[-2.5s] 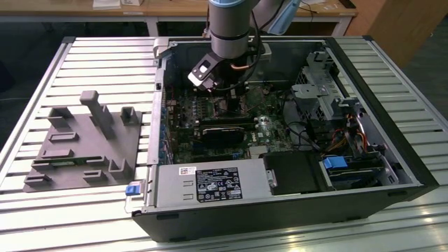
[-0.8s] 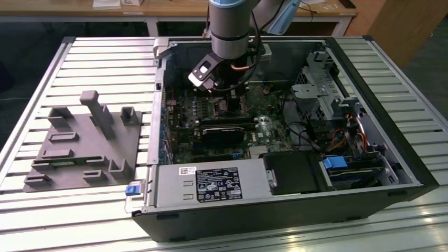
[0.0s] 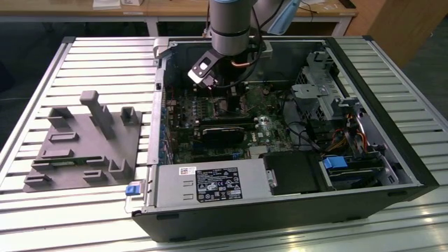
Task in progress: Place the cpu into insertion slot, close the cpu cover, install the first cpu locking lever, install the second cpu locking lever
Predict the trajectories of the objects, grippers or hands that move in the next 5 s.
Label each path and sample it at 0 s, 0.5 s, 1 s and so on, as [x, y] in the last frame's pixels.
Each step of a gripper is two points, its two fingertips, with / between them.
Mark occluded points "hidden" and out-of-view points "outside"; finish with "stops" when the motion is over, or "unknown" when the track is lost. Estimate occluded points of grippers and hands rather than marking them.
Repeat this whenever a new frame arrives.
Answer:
gripper: [231, 115]/[229, 101] [231, 112]/[229, 102] [230, 109]/[230, 105] [230, 107]/[230, 106] [230, 107]/[230, 106] [230, 106]/[230, 106] [230, 105]/[230, 105] stops

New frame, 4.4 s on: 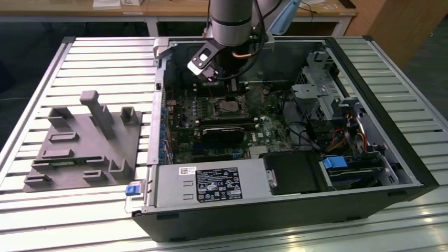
gripper: [230, 104]/[230, 103] [230, 103]/[230, 103] [230, 100]/[230, 100] [231, 98]/[231, 98] [234, 97]/[234, 97] [235, 96]/[235, 96] [237, 95]/[237, 95] [240, 95]/[240, 95] [240, 93]/[240, 93] [244, 93]/[244, 93] [249, 93]/[249, 93]

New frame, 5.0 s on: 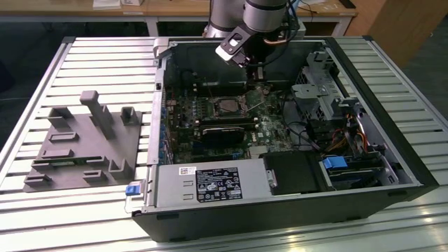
gripper: [249, 93]/[249, 93] [251, 93]/[251, 93] [252, 94]/[252, 94] [256, 94]/[256, 94] [257, 94]/[257, 94] [260, 94]/[260, 94] [263, 94]/[263, 94] [266, 93]/[266, 93] stops

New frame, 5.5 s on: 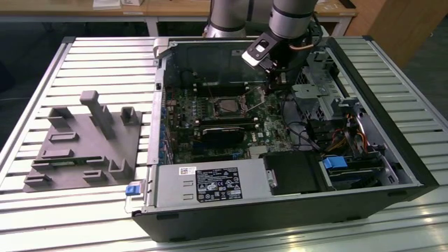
metal CPU socket cover: [253, 99] [252, 98] [250, 97] [248, 96] [245, 96] [241, 96] [236, 97] [231, 103] [228, 106] stops
gripper: [268, 95]/[268, 95] [266, 96]/[266, 96] [262, 96]/[262, 96] [258, 96]/[258, 96] [253, 97]/[253, 97] [249, 97]/[249, 97] [247, 98]/[247, 98] [244, 99]/[244, 99] [242, 100]/[242, 100] [238, 101]/[238, 101] [236, 102]/[236, 102]

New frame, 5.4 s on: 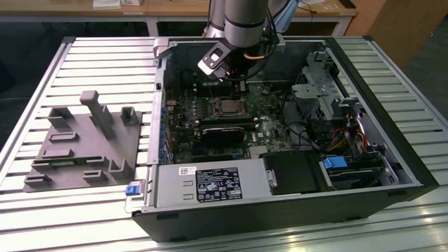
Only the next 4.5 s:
gripper: [236, 102]/[235, 102] [232, 103]/[232, 103] [227, 104]/[227, 104] [225, 104]/[225, 104] stops

